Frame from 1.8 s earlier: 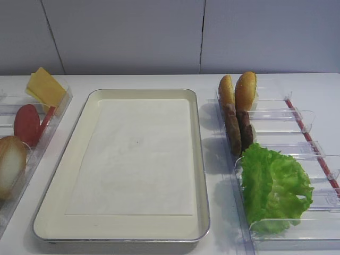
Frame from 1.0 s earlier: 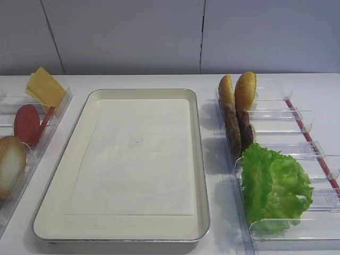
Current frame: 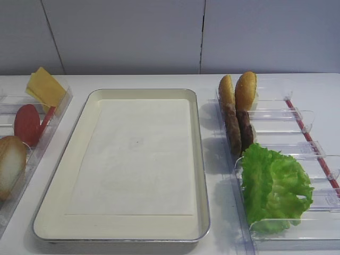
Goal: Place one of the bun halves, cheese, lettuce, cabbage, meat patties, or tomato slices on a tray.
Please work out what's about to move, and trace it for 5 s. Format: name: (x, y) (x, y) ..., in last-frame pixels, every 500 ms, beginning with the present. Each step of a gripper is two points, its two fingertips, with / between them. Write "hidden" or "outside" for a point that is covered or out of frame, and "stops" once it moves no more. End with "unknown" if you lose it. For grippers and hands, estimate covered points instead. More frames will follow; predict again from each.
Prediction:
toasted bun half with pale cut face: (9, 167) (9, 167) (9, 167) (9, 167) (9, 167) (9, 167) (9, 167) (9, 167) (10, 167) (9, 143) (35, 117)
robot's left gripper: outside outside outside outside/(5, 130) outside/(13, 136) outside/(21, 144) (0, 145)/(16, 144) (2, 154)/(18, 153) (3, 153)/(12, 153) outside/(8, 130) (22, 107)/(30, 105)

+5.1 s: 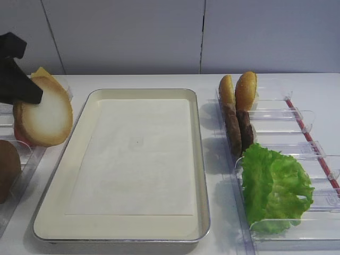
toasted bun half with pale cut face: (44, 111) (82, 118) (113, 130) (128, 151) (134, 166) (132, 170) (130, 168) (129, 168) (125, 173) (123, 176) (123, 179)
robot's left gripper: (35, 97)/(42, 95) (71, 107)/(78, 104) (101, 123)/(107, 119) (120, 144)/(125, 140) (122, 164)/(128, 160) (119, 162)/(125, 158) (118, 160)/(123, 157) (114, 161)/(125, 154) (109, 164)/(130, 153) (102, 169)/(124, 162) (92, 176)/(115, 171)

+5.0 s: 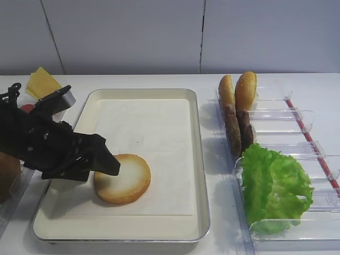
robot's left gripper: (92, 176)/(115, 171) (97, 172)/(120, 166) (94, 148)/(118, 144) (40, 113)/(66, 117) (7, 50)/(36, 59) outside outside stops

